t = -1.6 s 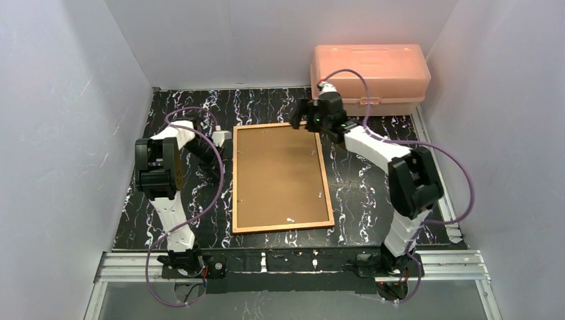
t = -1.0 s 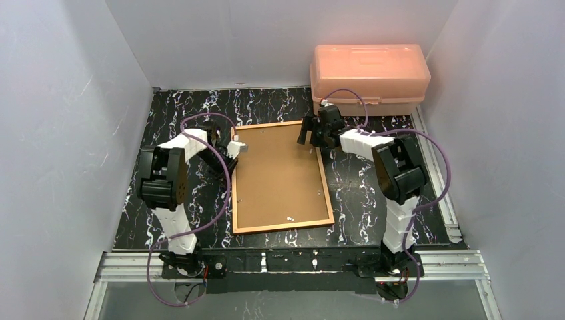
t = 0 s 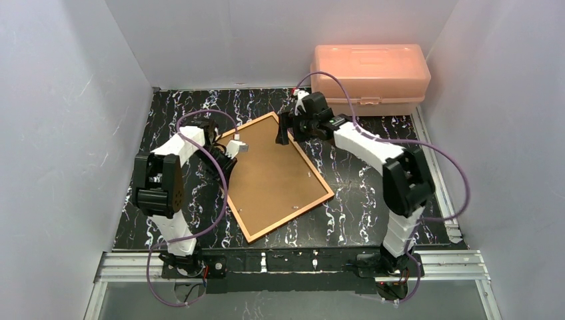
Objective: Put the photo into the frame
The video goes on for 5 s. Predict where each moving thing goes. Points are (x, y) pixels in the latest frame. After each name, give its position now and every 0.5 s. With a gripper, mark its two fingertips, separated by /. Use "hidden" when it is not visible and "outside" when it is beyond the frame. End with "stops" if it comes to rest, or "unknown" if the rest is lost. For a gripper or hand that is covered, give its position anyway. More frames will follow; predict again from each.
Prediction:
wooden picture frame: (264, 171) (264, 171) (264, 171) (264, 171) (264, 171) (264, 170) (271, 174) (281, 174) (292, 173) stops
robot's left gripper: (227, 189)/(227, 190) (222, 188)/(222, 189) (223, 186)/(223, 186) (220, 182)/(221, 182) (200, 130)/(208, 131) (216, 136)/(218, 136) (210, 163)/(211, 163) (222, 185)/(223, 185) (229, 186)/(232, 185) (231, 181)/(234, 180) (233, 182)/(234, 181)
robot's right gripper: (276, 142)/(296, 138) (280, 191)/(293, 185) (282, 201)/(293, 196) (279, 209)/(293, 202) (291, 204)/(309, 202) (301, 198)/(318, 203) (315, 179)/(332, 185) (325, 156)/(344, 160) (264, 163)/(281, 163) (239, 173)/(252, 176) (234, 177)/(247, 182)

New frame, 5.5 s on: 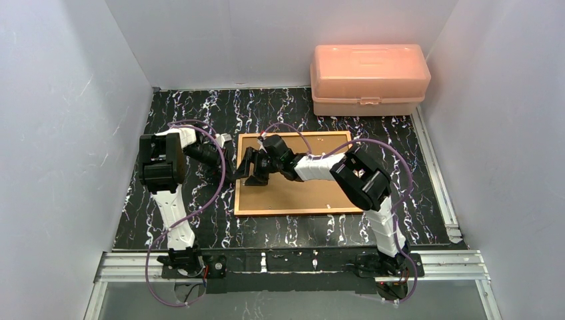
wooden picture frame: (297, 172) (297, 172) (297, 172) (297, 172) (297, 172) (297, 172) (290, 170) (250, 168) (233, 173) (233, 174) (241, 176)
robot's left gripper: (235, 182)/(236, 181) (235, 182)/(236, 181) (235, 182)/(236, 181) (232, 180)/(234, 179) (224, 187)/(226, 188) (228, 193)/(230, 194) (224, 197)/(225, 198) (212, 211)/(213, 212) (202, 162)/(206, 165) (169, 156)/(173, 157) (186, 176)/(189, 177)
robot's right gripper: (232, 178)/(245, 183) (231, 178)/(243, 183) (229, 178)/(241, 183) (231, 176)/(245, 180) (330, 136)/(352, 144) (339, 151)/(359, 161) (329, 150)/(347, 159) (273, 129)/(291, 133) (276, 124)/(296, 125) (288, 174)/(307, 179) (281, 165)/(298, 173)

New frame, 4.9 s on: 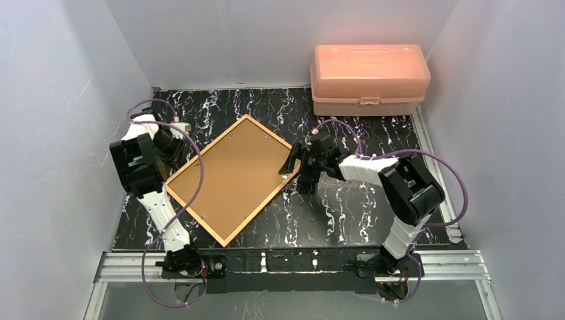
wooden picture frame: (234, 176) (258, 177) (269, 178) stops
robot's left gripper: (178, 168)/(181, 169) (209, 188)/(212, 189) (221, 194)/(223, 194) (220, 182)/(222, 182) (223, 182)/(225, 182) (224, 182)/(225, 182) (224, 182)/(225, 182) (224, 182)/(225, 182) (224, 182)/(225, 182) (223, 182)/(224, 181) (223, 156)/(226, 155)
robot's right gripper: (280, 171)/(297, 179) (293, 141)/(310, 149) (302, 134)/(322, 140) (245, 170)/(263, 174) (227, 178)/(244, 185) (220, 181)/(236, 189) (216, 181)/(232, 189) (214, 180)/(230, 188) (211, 181)/(227, 188) (212, 175)/(228, 180) (242, 137)/(259, 141)

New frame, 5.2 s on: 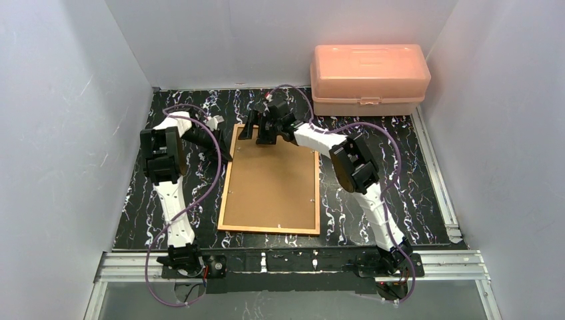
robot's left gripper: (229, 161)/(232, 160) (230, 159)/(231, 159) (230, 159)/(231, 159) (230, 160)/(231, 159) (230, 160)/(231, 159) (230, 160)/(231, 159) (230, 163)/(231, 163) (229, 176)/(230, 176) (227, 185)/(228, 185) (221, 194)/(222, 194) (224, 180)/(226, 180)
robot's right gripper: (239, 138)/(256, 142) (231, 139)/(245, 145) (225, 144)/(239, 150) (223, 142)/(237, 148) (223, 142)/(237, 149) (221, 142)/(234, 148) (224, 138)/(238, 142) (296, 119)/(314, 124) (304, 139)/(321, 145) (266, 120)/(283, 123) (255, 130)/(273, 129)

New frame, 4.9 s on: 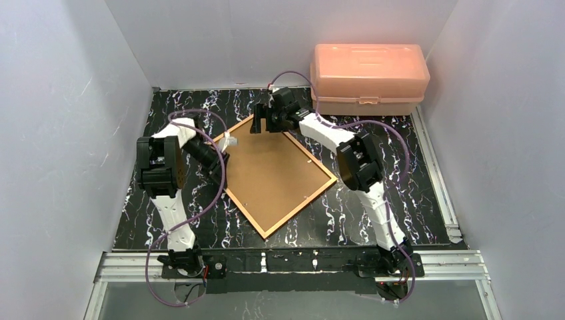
wooden picture frame: (267, 171) (267, 173) (268, 175) (270, 178) (282, 183) (283, 183) (285, 183) (288, 182) stops
robot's left gripper: (225, 187)/(227, 188) (204, 132)/(208, 133) (208, 138)/(210, 137) (212, 161)/(213, 160) (216, 178)/(217, 178) (212, 170)/(214, 169) (217, 171)/(219, 171) (222, 179)/(223, 178) stops
robot's right gripper: (252, 130)/(270, 130) (287, 154)/(307, 154) (301, 188)/(319, 193) (314, 177)/(332, 184) (317, 161)/(335, 167) (331, 152)/(351, 160) (332, 171)/(350, 182) (327, 142)/(346, 151) (254, 160)/(271, 167) (228, 171)/(244, 179) (223, 166)/(239, 175)

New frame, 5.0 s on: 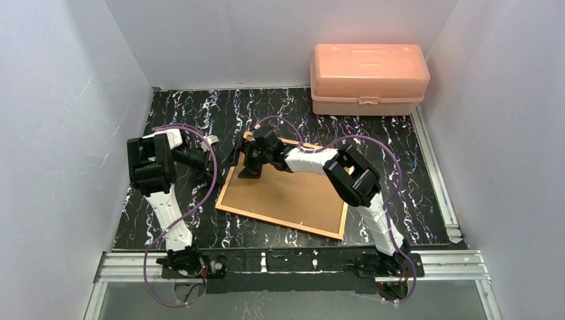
robot's left gripper: (224, 183)/(225, 182) (224, 183)/(225, 182) (224, 183)/(225, 182) (224, 182)/(225, 182) (211, 170)/(219, 166) (201, 162)/(216, 157) (203, 169)/(218, 169) (202, 166)/(216, 169) (195, 161)/(212, 166) (186, 156)/(206, 165) (188, 152)/(208, 158)
robot's right gripper: (223, 166)/(239, 175) (221, 165)/(237, 172) (218, 166)/(234, 173) (217, 166)/(233, 173) (255, 143)/(274, 143) (345, 157)/(366, 164) (319, 165)/(342, 162) (287, 205)/(301, 189) (283, 233)/(288, 220) (285, 225)/(286, 222) (289, 228)/(292, 220)

